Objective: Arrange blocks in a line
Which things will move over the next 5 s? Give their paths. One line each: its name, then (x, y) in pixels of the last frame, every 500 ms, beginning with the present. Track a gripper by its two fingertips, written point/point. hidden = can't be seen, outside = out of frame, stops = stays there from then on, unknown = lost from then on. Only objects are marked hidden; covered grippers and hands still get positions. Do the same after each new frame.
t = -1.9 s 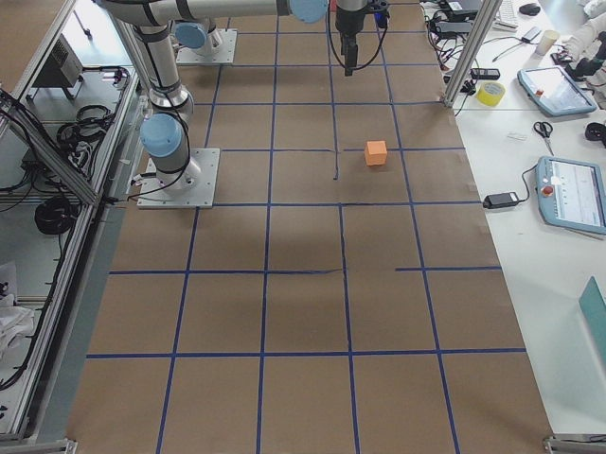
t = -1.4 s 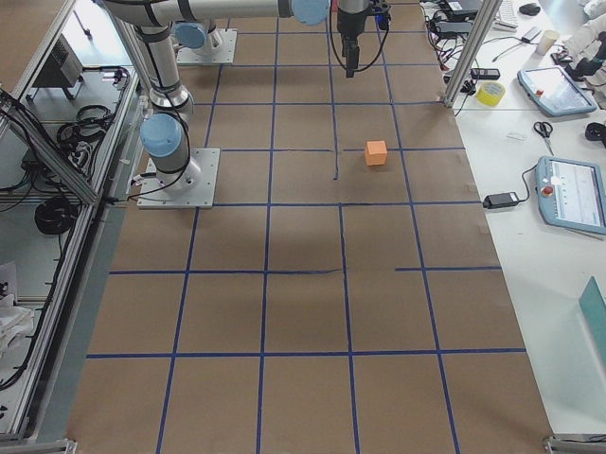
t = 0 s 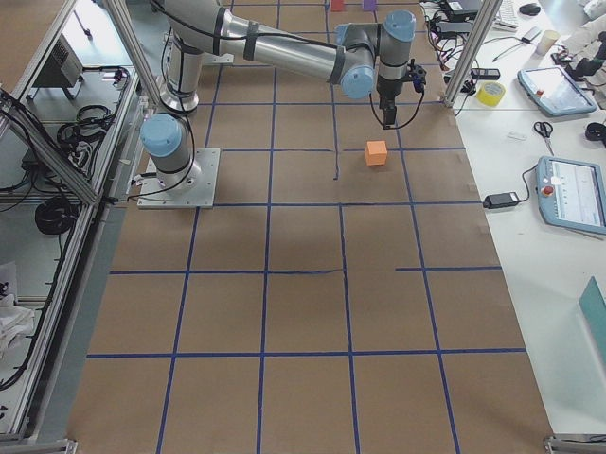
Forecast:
orange block: (376, 153) (376, 153) (376, 153) (375, 153) (378, 139) (381, 124) (374, 105) (362, 92) (359, 92) (355, 93) (353, 93)
robot's right gripper: (383, 110)/(386, 129) (384, 122)/(388, 141) (384, 129)/(387, 147) (378, 138)/(381, 156) (377, 145)/(379, 161) (382, 134)/(384, 144) (375, 94)/(377, 103) (361, 84)/(362, 93) (356, 85)/(357, 93) stops

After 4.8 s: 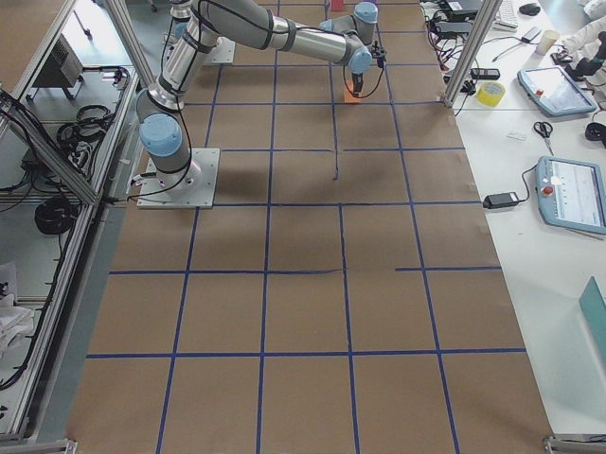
orange block: (353, 93) (353, 93) (353, 93) (353, 93) (353, 93) (353, 93) (353, 93) (354, 92) (354, 91) (355, 90) (356, 74)
robot's left gripper: outside outside outside outside/(335, 8) (348, 32)/(350, 44) (353, 62)/(356, 75) (353, 79)/(356, 92) (352, 85)/(354, 99) (354, 87)/(356, 100) (355, 90)/(356, 97) (356, 75)/(358, 82)
robot's right gripper: (354, 87)/(355, 96) (360, 75)/(362, 90) (367, 73)/(370, 89) (354, 63)/(358, 81) (341, 64)/(344, 82) stops

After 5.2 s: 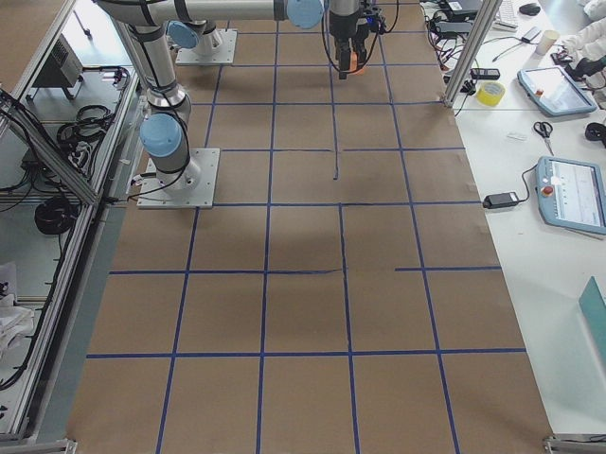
robot's left gripper: (356, 59)/(359, 66) (353, 22)/(356, 28) outside/(347, 0) outside outside outside outside outside outside/(357, 3) stops

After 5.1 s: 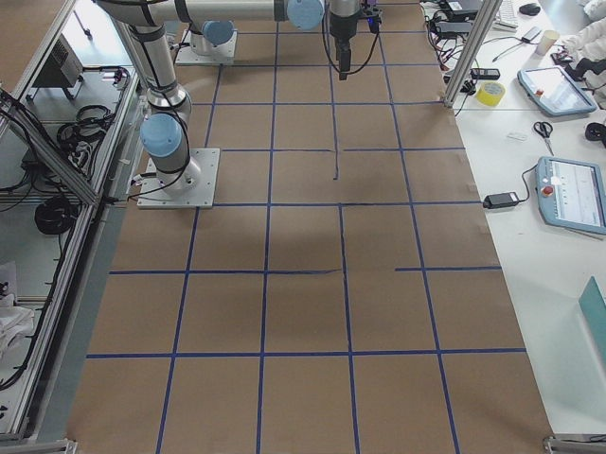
robot's left gripper: (356, 1)/(357, 6) (355, 2)/(356, 7) outside/(355, 8) outside/(354, 8) (354, 1)/(355, 11) outside/(354, 3) outside outside outside outside outside

